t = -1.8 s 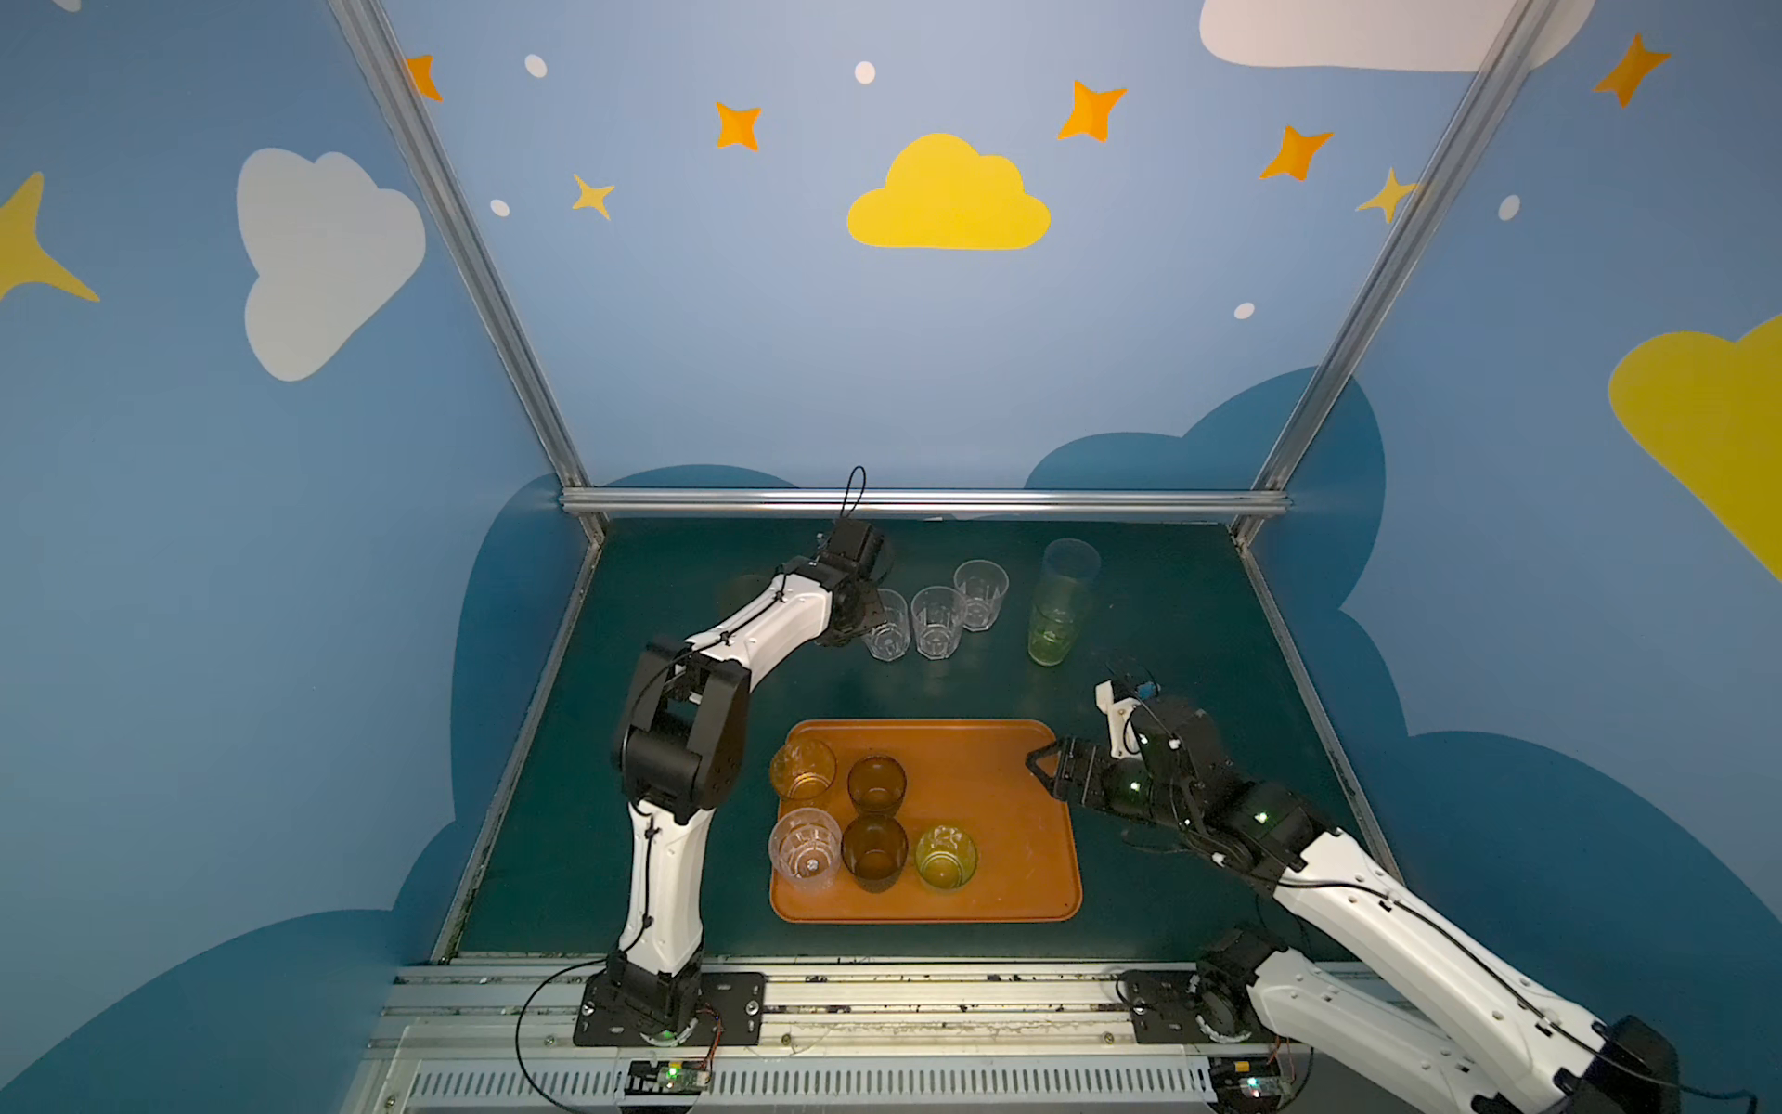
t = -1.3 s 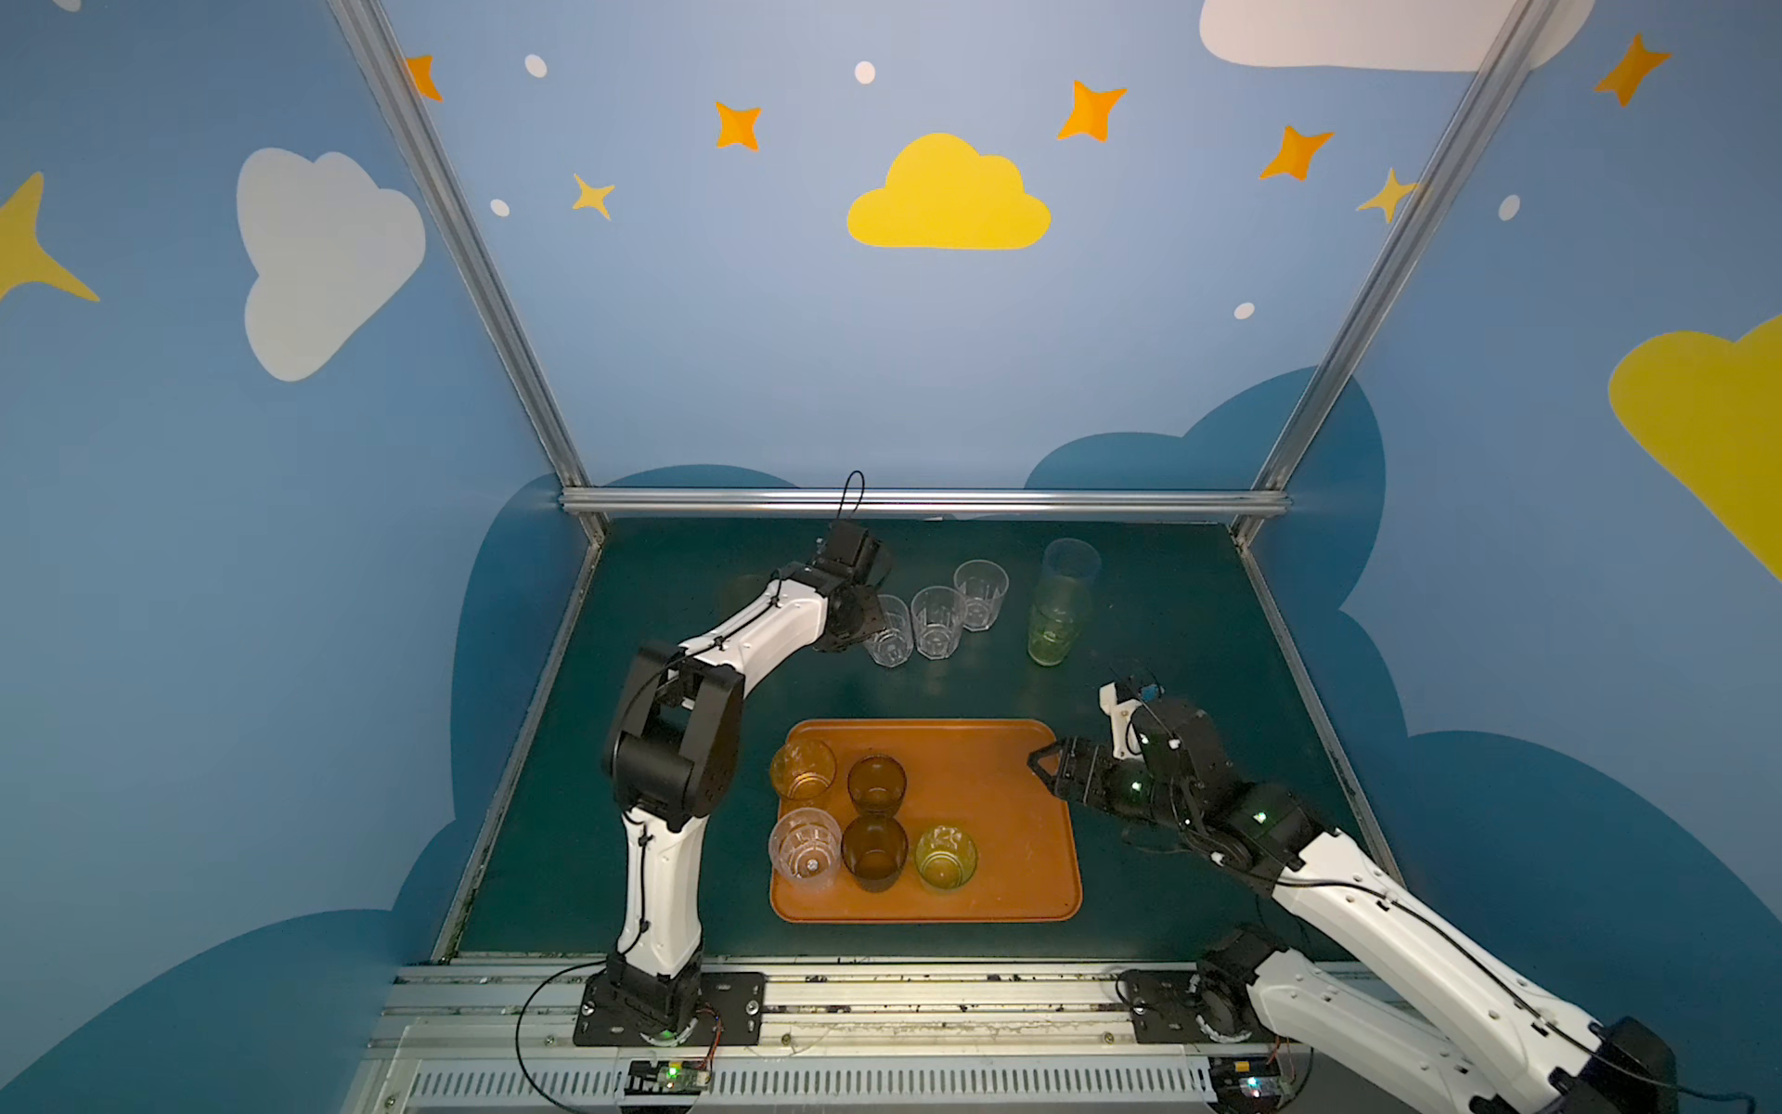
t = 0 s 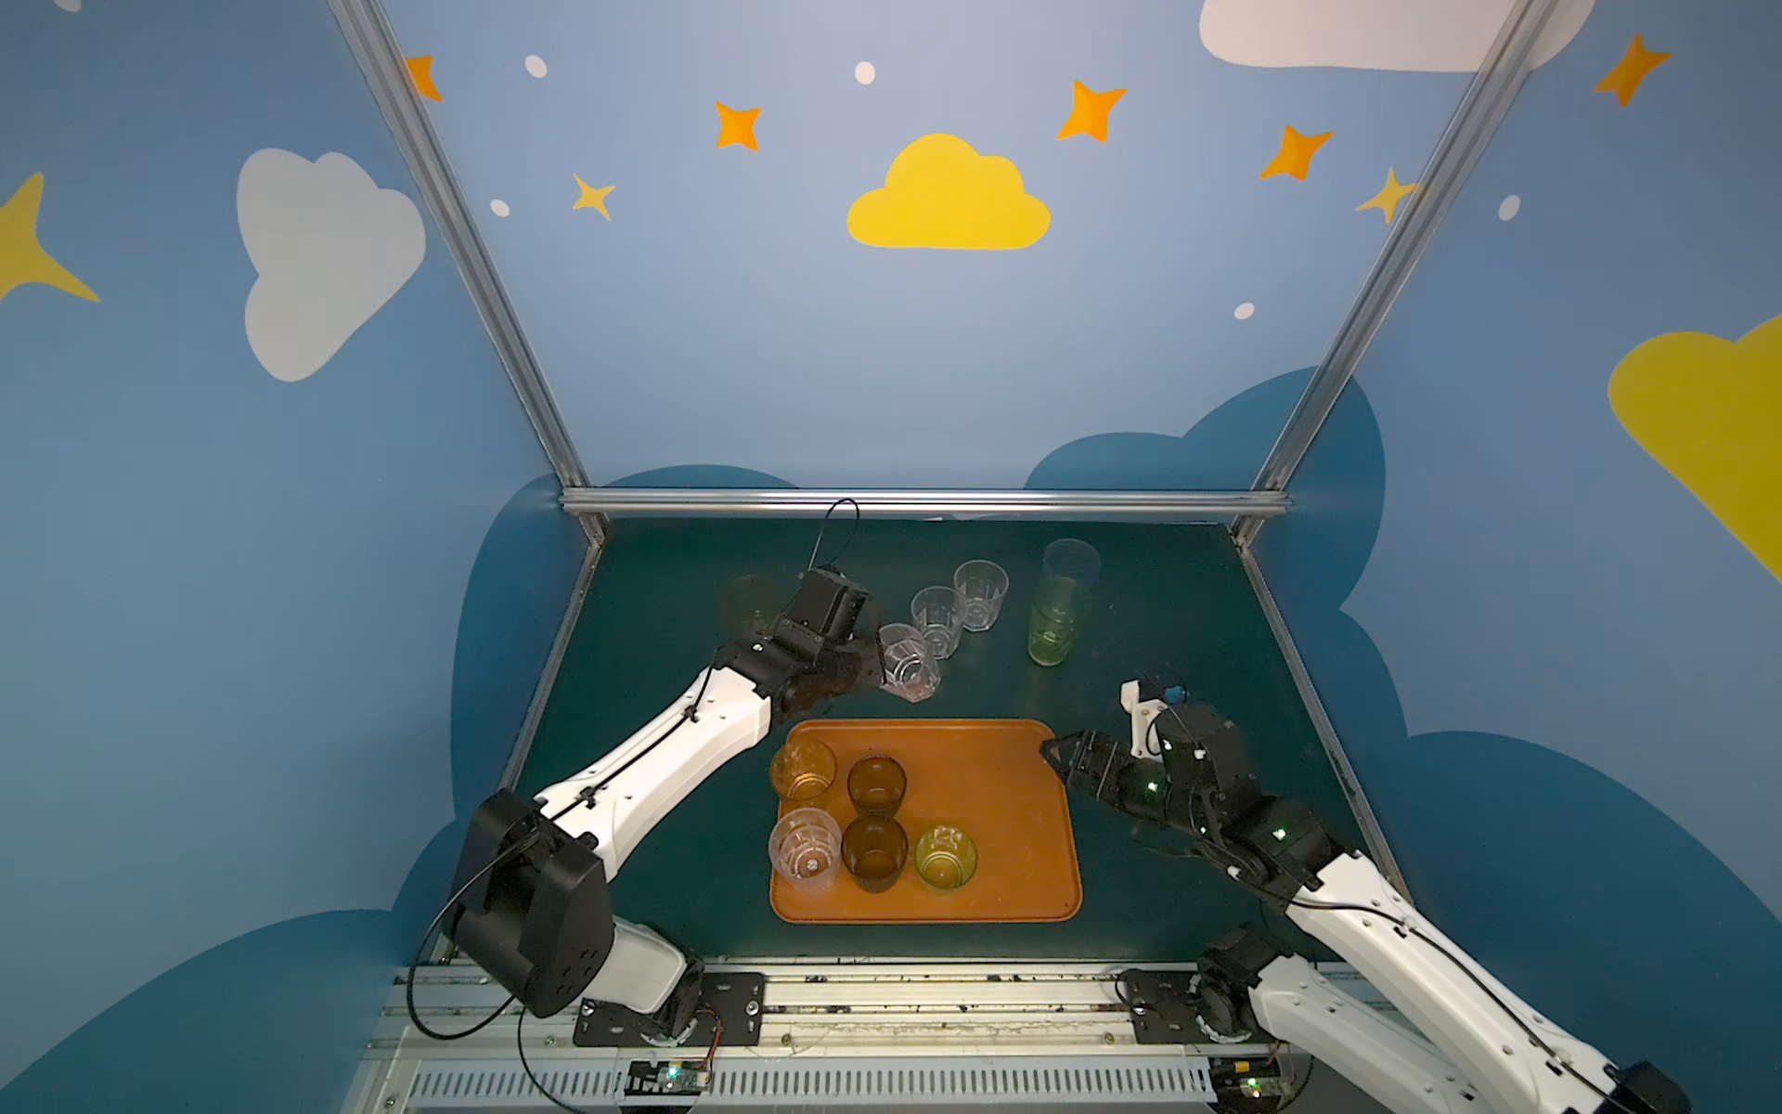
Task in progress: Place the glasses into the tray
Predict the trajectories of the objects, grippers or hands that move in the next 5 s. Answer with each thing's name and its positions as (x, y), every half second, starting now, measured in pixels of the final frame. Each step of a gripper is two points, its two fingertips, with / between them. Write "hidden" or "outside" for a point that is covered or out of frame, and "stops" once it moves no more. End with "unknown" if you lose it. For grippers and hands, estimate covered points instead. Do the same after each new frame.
clear faceted glass: (908, 663) (930, 686) (942, 717) (953, 744) (957, 769) (953, 780) (949, 786) stops
robot's left gripper: (872, 656)/(873, 656) (894, 679)/(895, 679) (908, 707)/(909, 707) (917, 729)/(918, 729) (925, 750)/(925, 750) (923, 760)/(924, 760) (921, 768)/(922, 768) (914, 765)/(927, 770) (902, 744)/(952, 764) (882, 704)/(954, 726) (837, 704)/(909, 713)
robot's right gripper: (1044, 746)/(1086, 766) (1044, 727)/(1081, 746) (1045, 729)/(1079, 748) (1052, 722)/(1083, 743) (1052, 726)/(1083, 748) (1053, 726)/(1084, 749) (1051, 727)/(1083, 751) (1051, 728)/(1083, 753) (1052, 728)/(1085, 754) (1049, 724)/(1085, 753) (1036, 695)/(1073, 724)

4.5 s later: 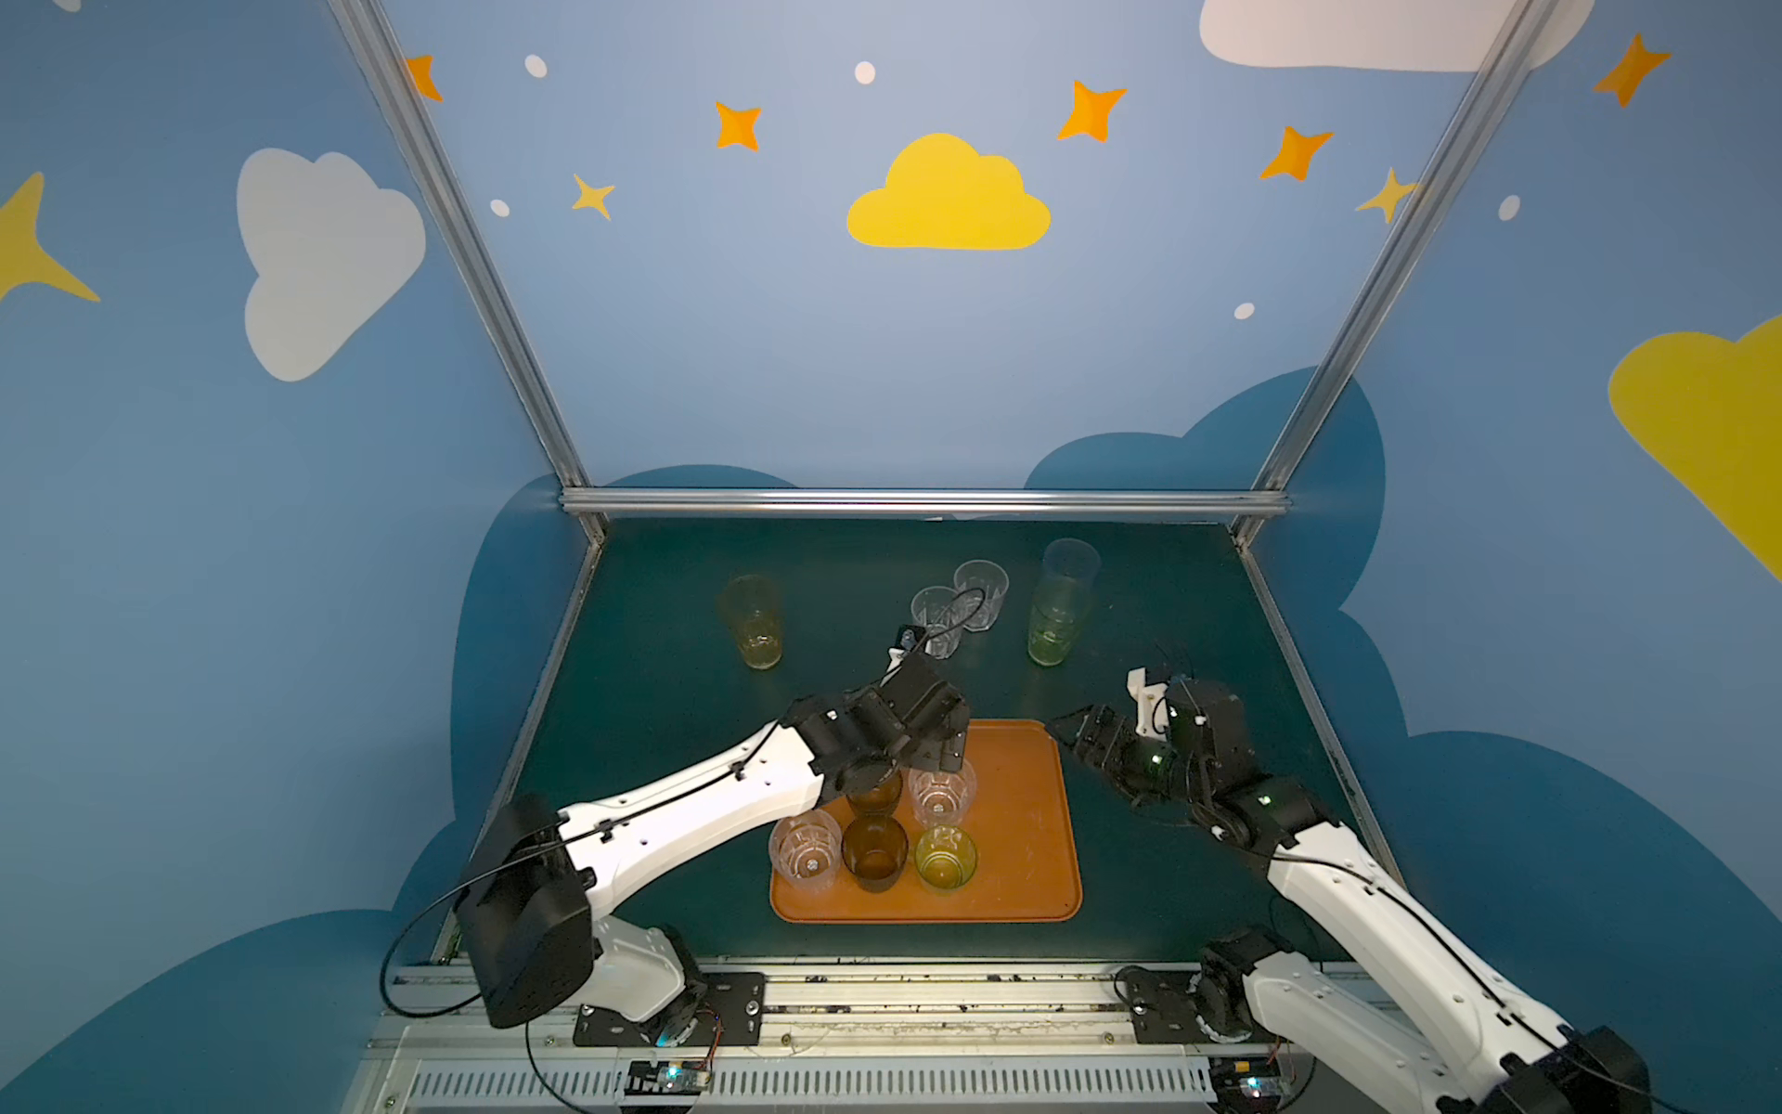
robot's left gripper: (882, 704)/(954, 726) (837, 704)/(909, 713) (801, 696)/(871, 693) (791, 695)/(859, 693) (793, 686)/(861, 685) (786, 690)/(852, 687) (796, 688)/(861, 689) (812, 696)/(875, 701) (814, 698)/(877, 703) (809, 696)/(873, 696) (808, 696)/(873, 688)
robot's right gripper: (1049, 724)/(1085, 753) (1036, 695)/(1073, 724) (1005, 664)/(1043, 691) (973, 629)/(1013, 654) (954, 619)/(990, 638) (944, 607)/(974, 621) (951, 615)/(964, 621) (956, 618)/(962, 621) stops

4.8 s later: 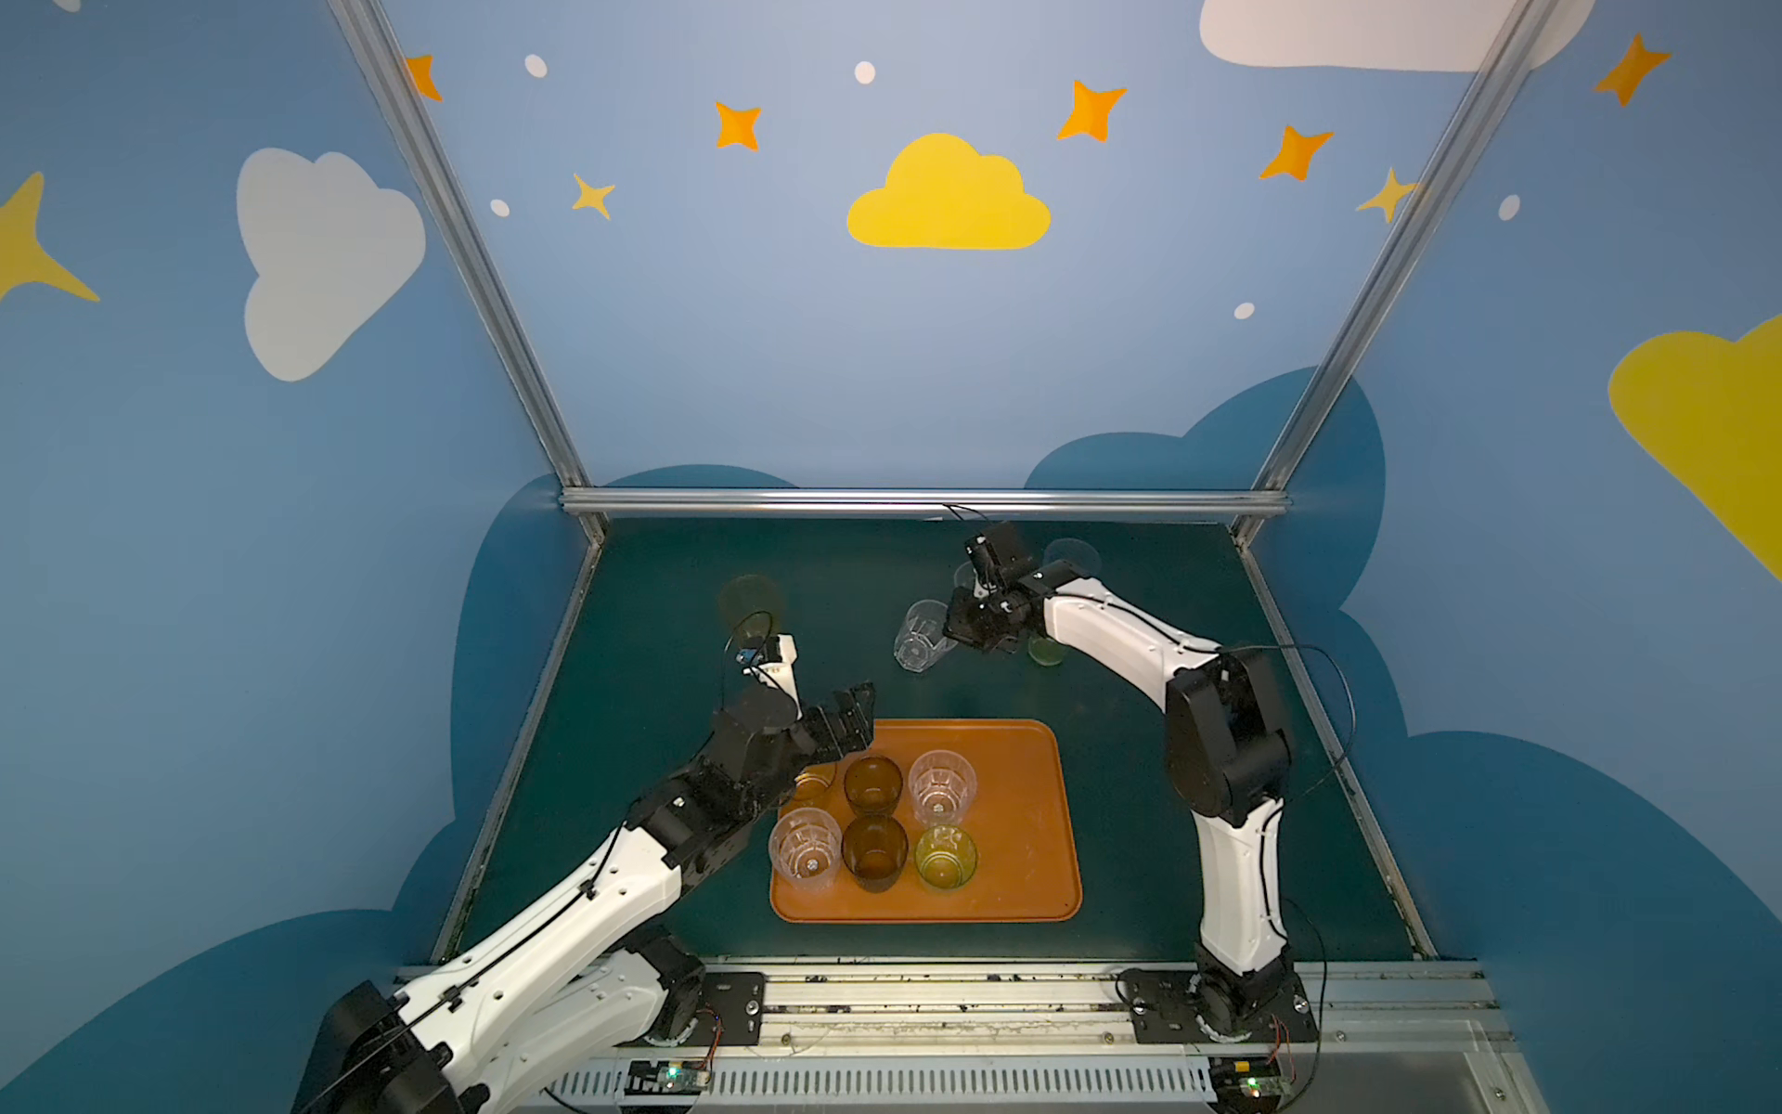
clear faceted glass: (925, 635) (941, 624) (958, 646) (984, 680) (1010, 719) (1030, 768) (1029, 806) (1024, 837) (1018, 851) stops
robot's left gripper: (810, 694)/(874, 690) (803, 698)/(867, 684) (821, 702)/(884, 688) (833, 704)/(895, 692) (856, 699)/(918, 690) (887, 695)/(949, 688) stops
robot's right gripper: (953, 632)/(953, 632) (974, 623)/(974, 623) (994, 644)/(994, 644) (1024, 676)/(1024, 676) (1046, 717)/(1047, 717) (1068, 764)/(1069, 764) (1067, 804)/(1067, 804) (1063, 839)/(1063, 839) (1056, 847)/(1056, 847) stops

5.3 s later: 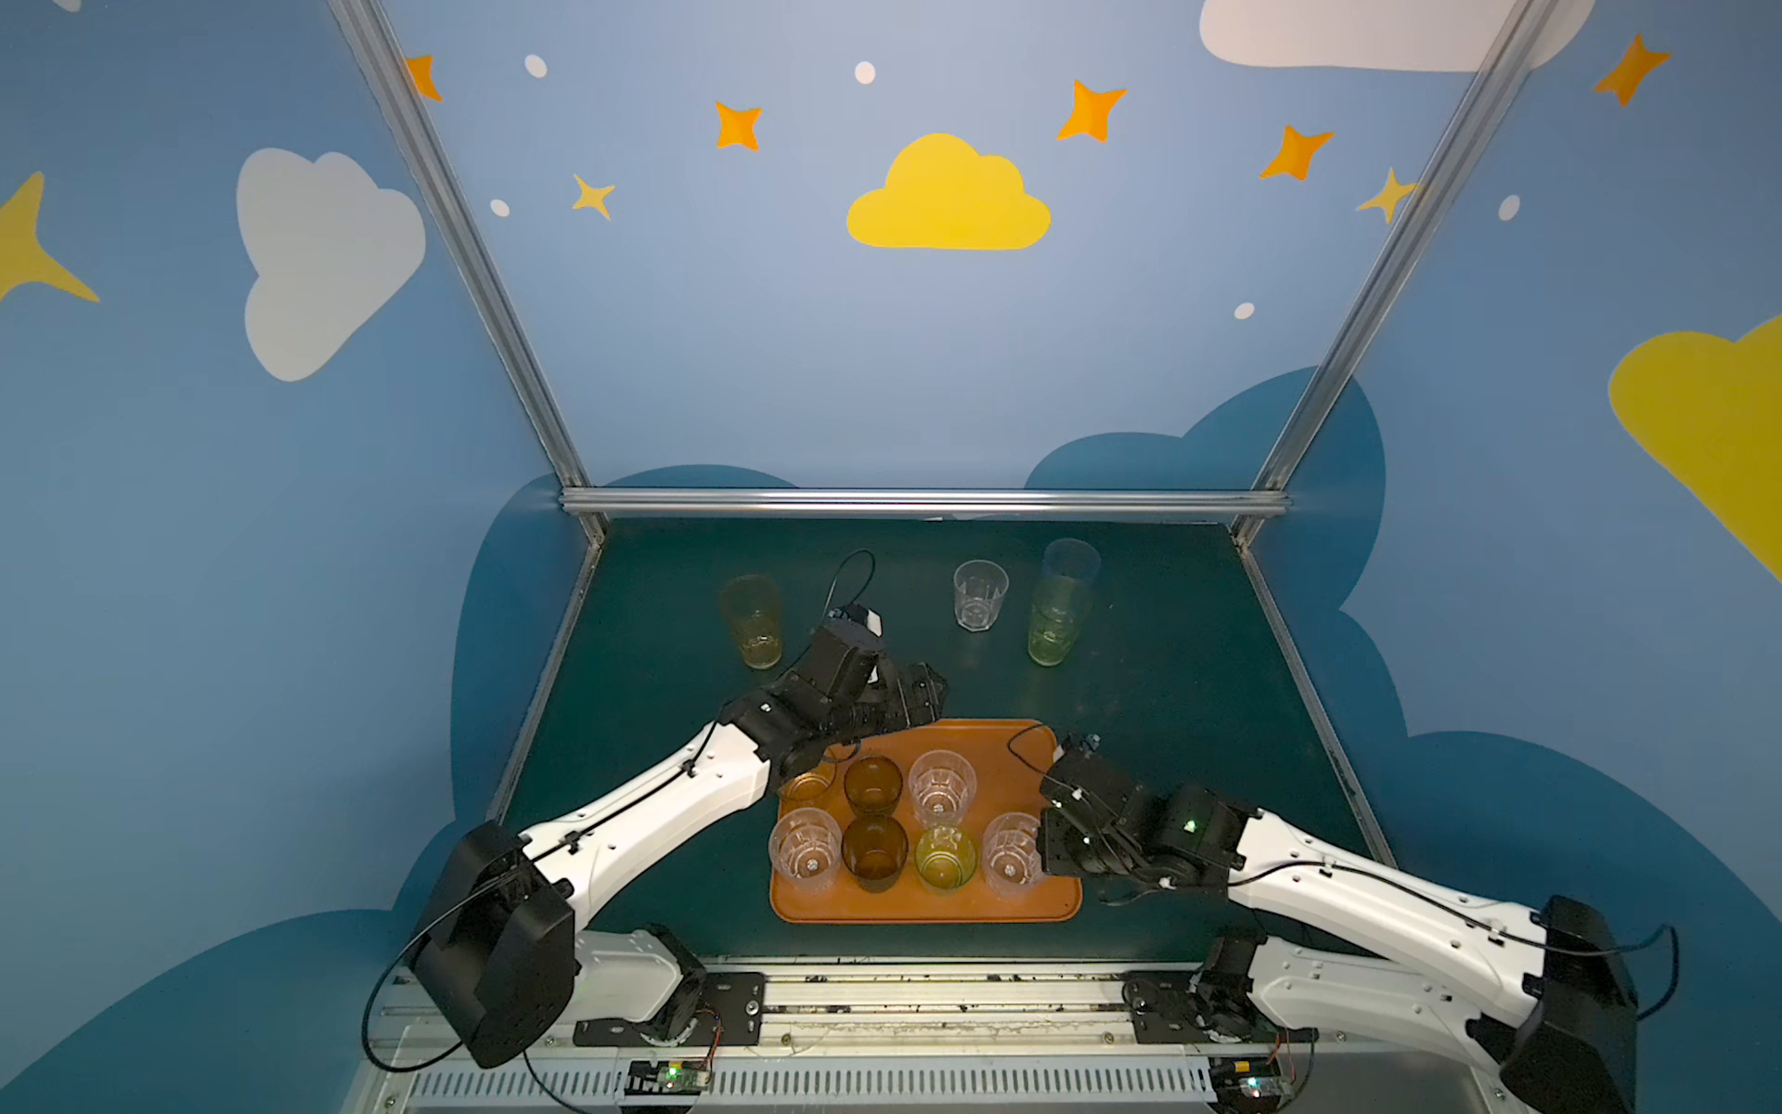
robot's left gripper: (885, 695)/(948, 688) (884, 694)/(946, 687) (886, 692)/(949, 685) (892, 655)/(957, 647) (890, 627)/(954, 620) (906, 613)/(953, 606) (928, 599)/(965, 591) (935, 585)/(970, 576) stops
robot's right gripper: (1036, 843)/(1047, 844) (1029, 833)/(1051, 836) (1033, 812)/(1080, 819) (1022, 778)/(1073, 783) (1013, 760)/(1063, 764) (1026, 751)/(1071, 757) (1028, 771)/(1071, 780) stops

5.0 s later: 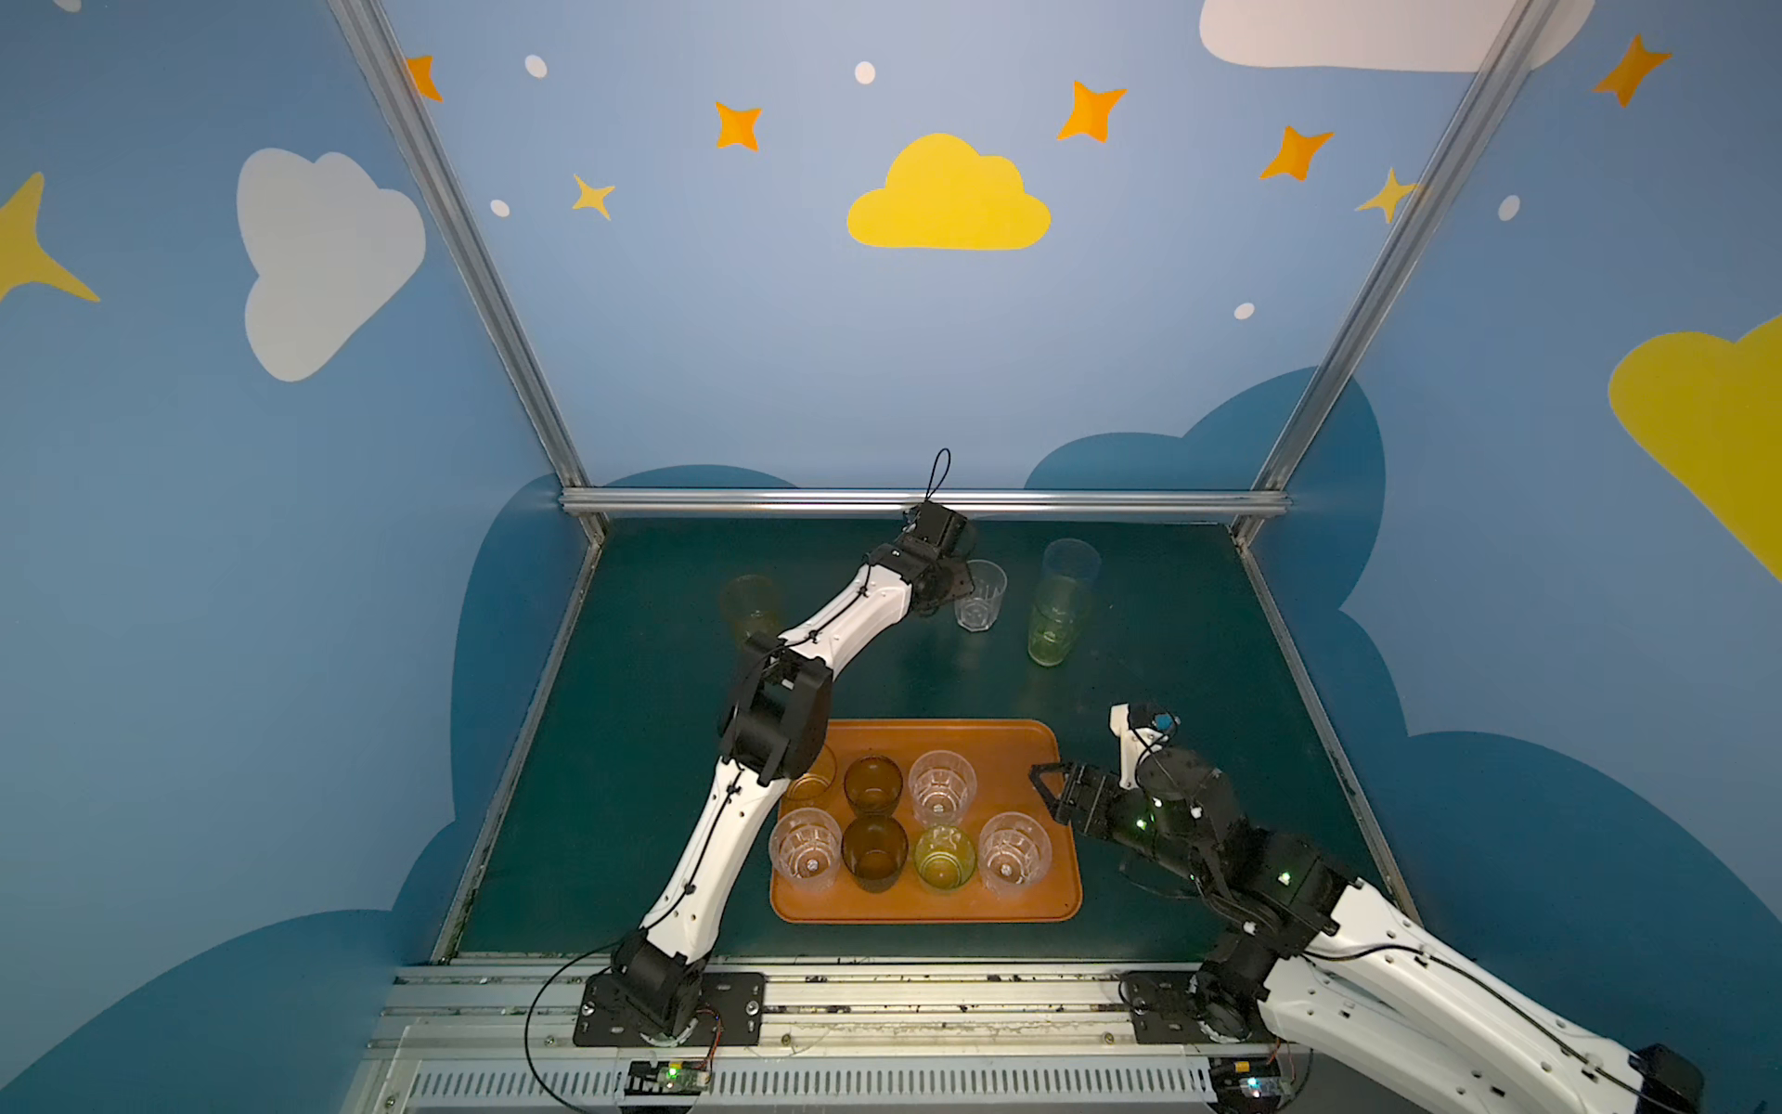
clear faceted glass: (980, 596) (975, 593) (972, 588) (959, 590) (956, 612) (979, 662) (1016, 703) (1026, 729) (1022, 750) (1020, 769) (1017, 777)
robot's left gripper: (941, 579)/(962, 574) (945, 579)/(956, 577) (946, 585)/(947, 585) (931, 578)/(933, 578) (926, 606)/(928, 606) (947, 654)/(949, 654) (989, 696)/(992, 697) (992, 713)/(995, 714) (995, 738)/(997, 739) (994, 749)/(996, 750) (989, 753)/(1001, 758)
robot's right gripper: (1033, 769)/(1076, 782) (1035, 771)/(1078, 784) (1035, 771)/(1078, 784) (1035, 771)/(1079, 786) (1043, 752)/(1090, 765) (1071, 729)/(1111, 749) (1096, 722)/(1126, 750) (1099, 735)/(1134, 762) (1101, 740)/(1137, 768) stops

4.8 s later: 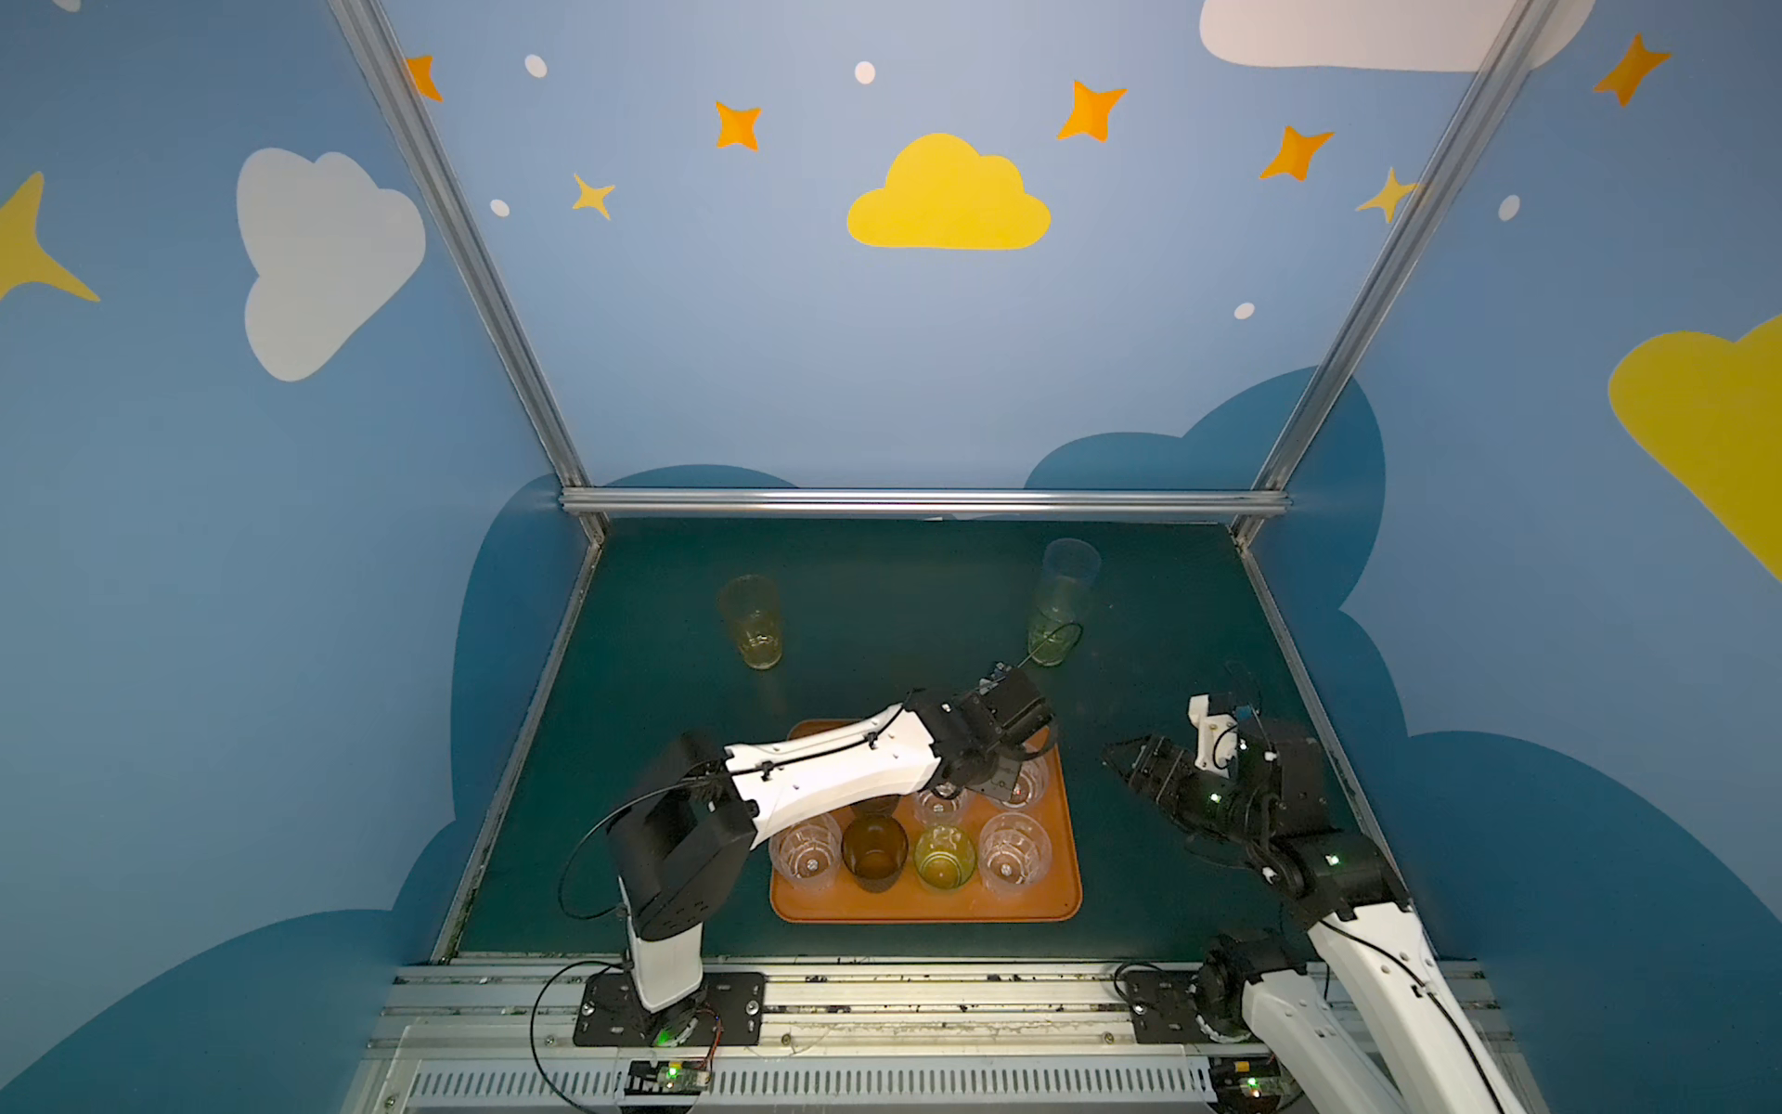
robot's left gripper: (988, 761)/(992, 763) (986, 750)/(1007, 760) (956, 696)/(1027, 725) (872, 643)/(943, 655) (710, 640)/(784, 621) (642, 627)/(701, 588) (689, 604)/(722, 580) (707, 608)/(731, 591) (717, 598)/(732, 588) (720, 603)/(727, 599) (726, 602)/(726, 602)
robot's right gripper: (1104, 748)/(1140, 776) (1105, 751)/(1140, 779) (1106, 751)/(1141, 781) (1102, 748)/(1136, 779) (1094, 744)/(1126, 773) (1085, 725)/(1111, 752) stops

